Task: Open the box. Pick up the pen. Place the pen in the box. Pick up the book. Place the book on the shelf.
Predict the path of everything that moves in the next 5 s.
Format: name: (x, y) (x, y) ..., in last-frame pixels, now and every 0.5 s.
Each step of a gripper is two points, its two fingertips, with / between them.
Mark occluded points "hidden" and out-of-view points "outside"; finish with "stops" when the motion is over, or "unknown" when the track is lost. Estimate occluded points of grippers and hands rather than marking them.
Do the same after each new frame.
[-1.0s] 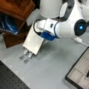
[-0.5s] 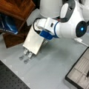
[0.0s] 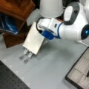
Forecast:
cream-colored book: (35, 37) (35, 37) (35, 37) (33, 37) (34, 37) (37, 37) (36, 33) (35, 30) (36, 22) (37, 13) (37, 4)
gripper: (41, 27)/(49, 33) (41, 27)/(49, 34) (42, 28)/(48, 33) (44, 31)/(45, 31) (44, 31)/(45, 31) (46, 29)/(47, 30) (45, 27)/(46, 27) (44, 21)/(45, 22) (46, 13)/(47, 14) (48, 2)/(49, 3) outside

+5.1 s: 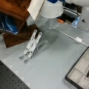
cream-colored book: (38, 3) (35, 1) (32, 0) (30, 0) (29, 0) (28, 2) (28, 4) stops
gripper: outside outside outside outside outside outside outside outside outside outside/(52, 5) (48, 10)/(61, 18)

